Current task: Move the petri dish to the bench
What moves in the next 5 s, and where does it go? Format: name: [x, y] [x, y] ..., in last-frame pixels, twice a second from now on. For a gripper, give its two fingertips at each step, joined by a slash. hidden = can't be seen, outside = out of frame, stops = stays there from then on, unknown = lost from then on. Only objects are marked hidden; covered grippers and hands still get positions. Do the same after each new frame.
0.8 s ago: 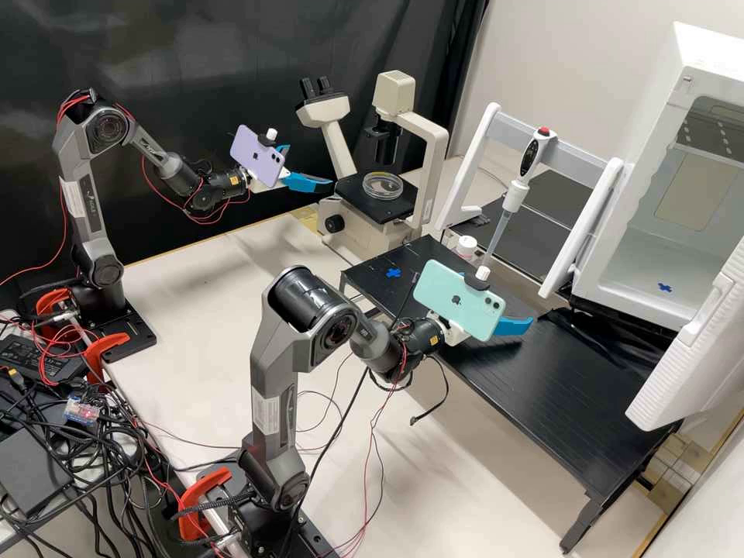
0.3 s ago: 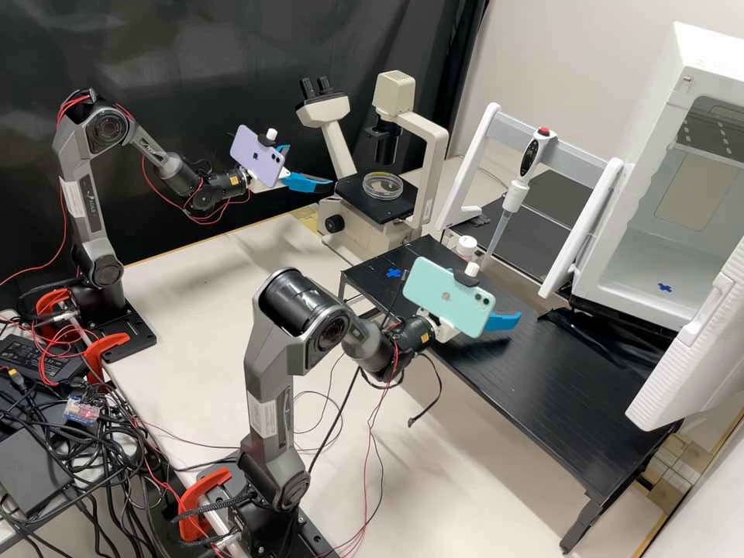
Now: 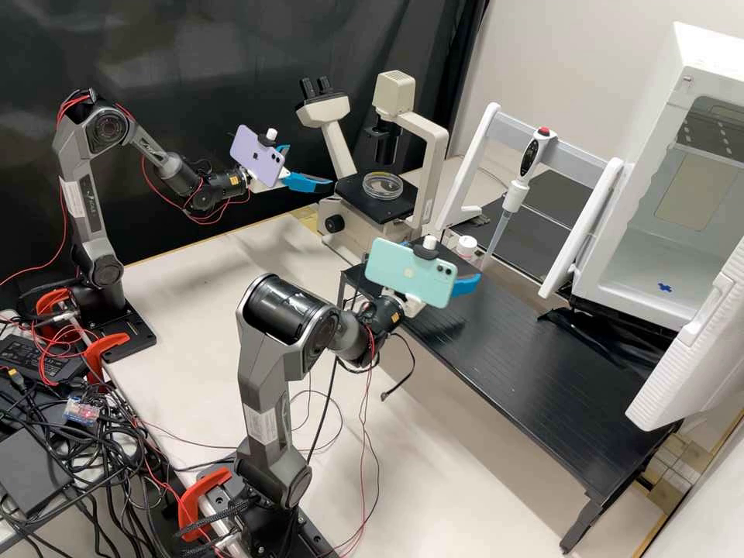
robot's right gripper: [480, 280]/[416, 248] [421, 213]/[354, 204] [403, 179]/[338, 177] [418, 173]/[357, 166] [418, 178]/[359, 169] [406, 187]/[376, 181] [408, 197]/[378, 190] [409, 202]/[380, 195] [410, 204]/[380, 197] [404, 200]/[372, 194] [402, 199]/[368, 192]

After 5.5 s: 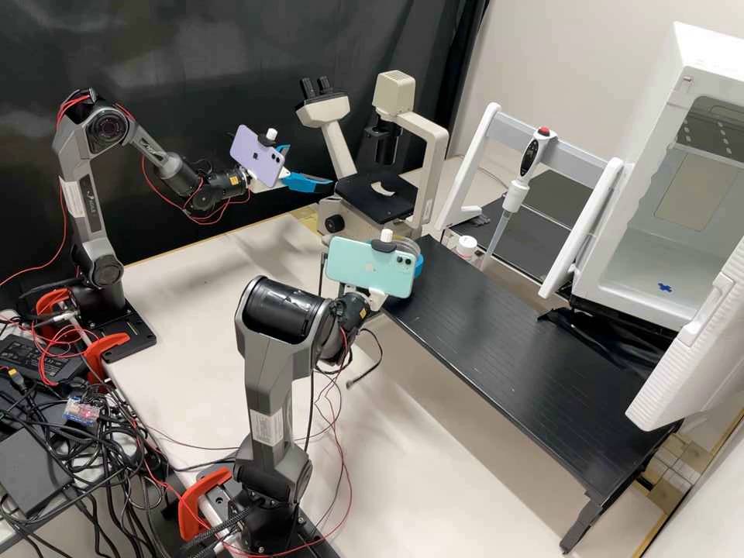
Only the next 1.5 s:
clear petri dish: [400, 252] [394, 263] [391, 267] [391, 273]
robot's right gripper: [416, 256]/[382, 245] [410, 270]/[375, 259] [421, 279]/[355, 260] [409, 255]/[339, 247]

